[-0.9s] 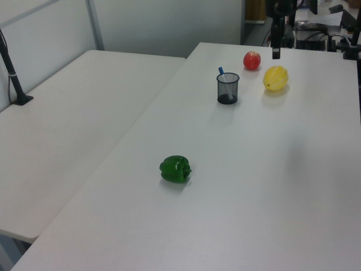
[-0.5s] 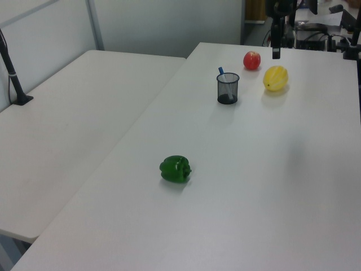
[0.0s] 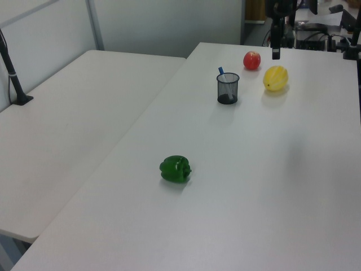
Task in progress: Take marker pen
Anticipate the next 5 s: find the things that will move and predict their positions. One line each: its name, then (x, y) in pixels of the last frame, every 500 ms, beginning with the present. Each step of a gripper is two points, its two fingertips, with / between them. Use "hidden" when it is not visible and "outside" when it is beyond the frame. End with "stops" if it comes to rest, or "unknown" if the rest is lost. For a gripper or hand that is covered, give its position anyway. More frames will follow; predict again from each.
blue and white marker pen: (226, 84) (226, 84) (226, 84) (226, 84) (226, 84) (226, 84) (226, 84) (226, 84) (227, 83) (227, 80) (225, 64)
gripper: (279, 46)/(276, 59) (284, 40)/(278, 51) (282, 35)/(274, 45) (262, 35)/(249, 44) (243, 45)/(230, 52) (231, 59)/(219, 67) (225, 65)/(218, 71) (223, 68)/(219, 72) (222, 68)/(219, 71) (222, 67)/(219, 68) (219, 51)/(217, 52)

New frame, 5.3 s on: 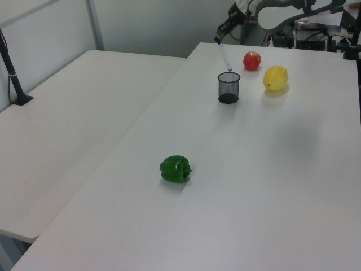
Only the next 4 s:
blue and white marker pen: (224, 55) (224, 53) (241, 72) (259, 92) (262, 111) (253, 134) (248, 146) (247, 148) (246, 150)
gripper: (219, 38)/(217, 40) (218, 34)/(216, 36) (228, 56)/(225, 58) (243, 80)/(241, 83) (245, 100)/(243, 102) (237, 121)/(235, 124) (238, 116)/(232, 126) (242, 92)/(235, 106) (271, 46)/(265, 60)

